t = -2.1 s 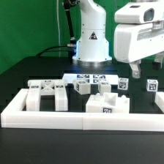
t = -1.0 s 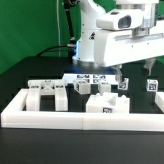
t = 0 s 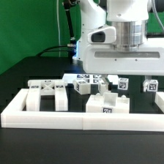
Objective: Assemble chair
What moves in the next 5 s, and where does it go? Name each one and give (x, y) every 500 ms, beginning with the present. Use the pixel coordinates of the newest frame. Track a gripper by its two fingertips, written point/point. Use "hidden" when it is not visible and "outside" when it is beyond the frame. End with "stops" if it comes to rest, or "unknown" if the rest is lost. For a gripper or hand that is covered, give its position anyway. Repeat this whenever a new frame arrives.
white chair seat: (108, 105) (108, 105) (109, 105) (112, 105) (116, 106) (124, 106) (140, 108) (139, 108) (138, 108) stops
gripper: (112, 90)/(139, 91) (115, 101)/(142, 103) (119, 105)/(146, 106) (131, 105)/(134, 105) (132, 105)/(133, 105) (144, 105)/(145, 105) (158, 106)/(160, 106) (147, 106)/(159, 106) (132, 94)/(160, 95) (119, 78)/(145, 78) (112, 79)/(137, 78)

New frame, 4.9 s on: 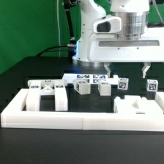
white chair leg: (104, 87) (104, 87) (104, 87) (104, 87) (104, 87) (105, 87) (106, 87) (108, 85) (112, 76) (116, 71) (121, 70)
gripper: (113, 77)/(138, 78) (101, 83)/(125, 82) (98, 81)/(121, 80) (96, 81)/(118, 80) (92, 86)/(114, 85) (95, 90)/(116, 89) (101, 91)/(111, 90) (102, 89)/(112, 88) (108, 74)/(118, 73) (110, 68)/(121, 67) (112, 65)/(123, 64)

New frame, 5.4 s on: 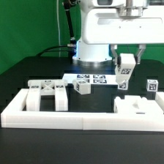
white chair leg: (125, 69) (135, 73) (145, 77) (152, 81) (156, 88) (157, 89) (160, 90) (160, 90) (159, 92) (159, 94) (159, 95)
gripper: (119, 64)/(131, 64) (118, 63)/(131, 64) (144, 70)/(157, 70) (146, 72)/(159, 72) (151, 80)/outside (152, 81)/outside (154, 82)/outside (156, 81)/outside (154, 83)/outside (154, 87)/outside (153, 86)/outside

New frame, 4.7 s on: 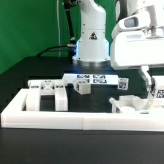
white chair seat: (137, 109) (138, 109) (138, 109) (138, 109) (138, 109) (138, 109) (138, 109) (138, 109) (139, 109) (140, 108) (145, 108)
white chair leg: (159, 95) (159, 95) (159, 95) (160, 95) (160, 95) (160, 95) (160, 95) (160, 95) (160, 95) (160, 95) (163, 95)
gripper: (154, 86)/outside (154, 85)/outside (150, 87)/outside (144, 87)/outside (144, 81)/outside (145, 89)/outside (145, 89)/outside (146, 87)/outside (153, 86)/outside (152, 85)/outside (158, 85)/outside

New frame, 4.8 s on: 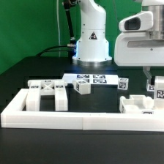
white chair seat: (144, 108) (146, 108) stops
gripper: (156, 85)/outside (158, 84)/outside (162, 84)/outside outside outside (155, 85)/outside (153, 86)/outside (152, 88)/outside (161, 87)/outside (159, 86)/outside (158, 87)/outside

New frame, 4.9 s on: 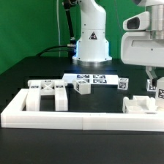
white chair leg: (163, 96) (163, 97) (163, 98) stops
gripper: (158, 86)/outside (160, 87)/outside (162, 86)/outside (158, 85)/outside (156, 87)/outside (153, 87)/outside (158, 87)/outside (161, 87)/outside (160, 87)/outside (162, 86)/outside outside

